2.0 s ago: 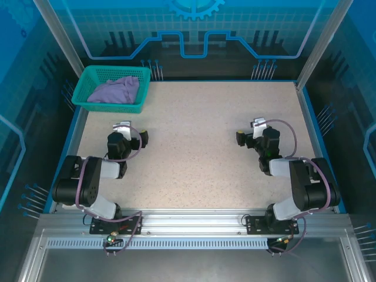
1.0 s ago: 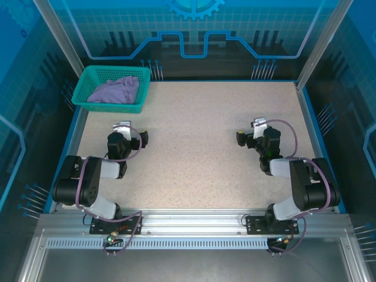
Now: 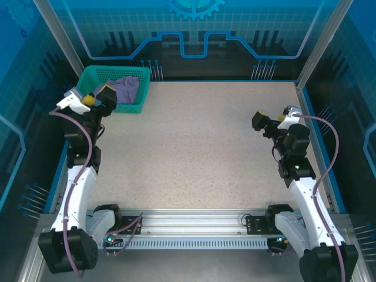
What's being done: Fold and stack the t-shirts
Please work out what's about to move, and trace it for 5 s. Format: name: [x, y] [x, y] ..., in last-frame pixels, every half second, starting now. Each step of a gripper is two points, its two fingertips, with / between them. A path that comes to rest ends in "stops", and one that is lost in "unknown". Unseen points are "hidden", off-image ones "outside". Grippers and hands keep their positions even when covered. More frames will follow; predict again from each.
purple t-shirt: [116, 91] [116, 91] [116, 91] [116, 91] [116, 91] [116, 91] [116, 91] [116, 91] [116, 93] [126, 81] [157, 66]
robot's left gripper: [92, 93]/[108, 85] [106, 91]/[121, 78] [114, 93]/[131, 86] [125, 98]/[132, 95] [125, 74]/[126, 74] [114, 39]/[119, 37] [122, 86]/[135, 80] [121, 103]/[135, 96] [125, 101]/[125, 101] [112, 56]/[113, 56] [170, 7]/[170, 7]
robot's right gripper: [259, 112]/[278, 116] [196, 136]/[212, 133] [188, 142]/[202, 138] [186, 141]/[200, 138] [187, 140]/[200, 137] [187, 140]/[200, 137] [187, 140]/[200, 137] [187, 140]/[200, 137] [187, 140]/[200, 137] [187, 140]/[201, 137] [199, 117]/[215, 113]

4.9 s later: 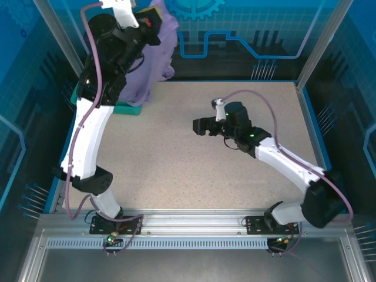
purple t-shirt: [147, 59] [197, 97] [203, 107] [193, 100] [211, 126] [219, 140] [219, 140] [219, 140] [217, 139] [214, 136] [212, 135]
robot's left gripper: [155, 9]/[155, 9] [187, 10]/[187, 10] [170, 19]/[170, 19] [128, 12]/[128, 12] [195, 39]/[215, 38] [168, 108]/[188, 106] [157, 158]/[173, 154] [165, 159]/[175, 156] [172, 146]/[173, 146] [177, 94]/[179, 94] [148, 110]/[165, 104]
robot's right gripper: [194, 123]/[210, 120] [205, 117]/[222, 111] [217, 120]/[217, 120] [213, 120]/[214, 119] [244, 116]/[246, 119] [250, 120]/[259, 130] [221, 167]/[234, 170] [221, 174]/[234, 177] [218, 177]/[230, 179] [208, 175]/[219, 176] [208, 171]/[219, 172]

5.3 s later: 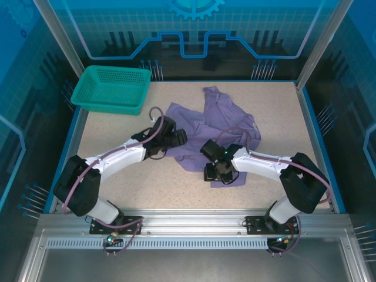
robot's left gripper: [166, 141]/[182, 136] [174, 155]/[182, 152] [158, 144]/[163, 141] [162, 139]/[172, 135] [168, 162]/[181, 157] [168, 162]/[178, 158] [168, 162]/[179, 157] [169, 161]/[177, 158] [172, 159]/[174, 158] [180, 143]/[180, 143] [177, 127]/[185, 125]
robot's right gripper: [209, 178]/[219, 179] [212, 180]/[213, 180] [214, 154]/[214, 154] [258, 159]/[258, 159] [264, 172]/[267, 177] [260, 168]/[266, 179] [260, 161]/[266, 173] [262, 156]/[266, 168] [256, 157]/[258, 165] [258, 154]/[259, 154] [262, 149]/[262, 149]

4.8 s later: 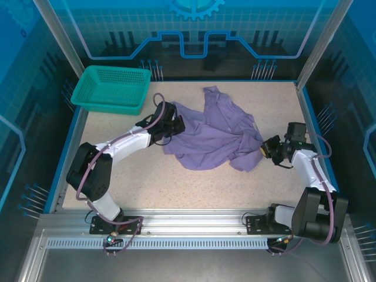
purple t-shirt: [212, 133] [213, 132] [214, 132] [212, 130] [213, 129] [213, 129] [212, 128] [210, 128] [197, 139] [194, 145] [199, 127]
robot's left gripper: [182, 126]/[182, 126] [162, 153]/[174, 147] [171, 147]/[171, 147] [180, 102]/[180, 101] [161, 122]/[176, 116] [154, 133]/[165, 128] [157, 133]/[163, 130] [153, 133]/[154, 133] [126, 145]/[126, 145] [133, 156]/[133, 156] [163, 90]/[163, 90]
robot's right gripper: [261, 149]/[262, 149] [262, 149]/[262, 149] [261, 149]/[261, 149] [261, 148]/[261, 148] [261, 148]/[261, 149] [259, 147]/[259, 147] [259, 148]/[259, 148] [247, 142]/[247, 142] [253, 155]/[253, 155] [257, 174]/[257, 174] [254, 113]/[254, 113]

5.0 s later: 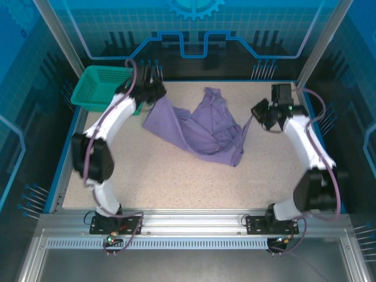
purple t-shirt: [199, 127] [195, 81] [185, 141] [187, 145] [189, 150] [190, 148] [193, 145] [193, 144] [196, 144] [213, 144] [222, 143]
robot's left gripper: [163, 92]/[163, 92] [142, 36]/[142, 36] [132, 144]/[136, 140] [130, 142]/[139, 136] [158, 142]/[168, 138] [148, 143]/[157, 138] [144, 141]/[153, 136] [149, 130]/[159, 124] [161, 123]/[168, 119] [181, 119]/[189, 116] [197, 96]/[208, 95]
robot's right gripper: [254, 114]/[254, 115] [259, 45]/[259, 45] [264, 157]/[264, 157] [253, 146]/[262, 152] [190, 118]/[196, 118] [197, 123]/[203, 124] [233, 114]/[240, 118] [241, 101]/[246, 104] [226, 110]/[230, 111] [264, 117]/[266, 121] [265, 110]/[269, 116]

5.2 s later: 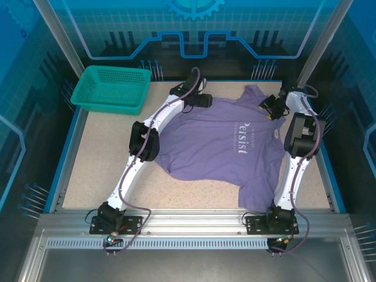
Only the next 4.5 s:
robot's left gripper: [198, 101]/[208, 102] [199, 108]/[207, 111] [198, 110]/[204, 112] [198, 112]/[200, 113] [199, 111]/[199, 111] [183, 99]/[183, 99] [149, 98]/[157, 97] [164, 108]/[177, 105] [165, 115]/[172, 112] [163, 107]/[163, 107]
robot's right gripper: [260, 109]/[266, 116] [248, 107]/[255, 113] [246, 114]/[253, 121] [246, 116]/[253, 122] [246, 116]/[253, 122] [249, 121]/[255, 128] [254, 123]/[260, 130] [255, 131]/[261, 139] [255, 130]/[261, 137] [260, 133]/[266, 140]

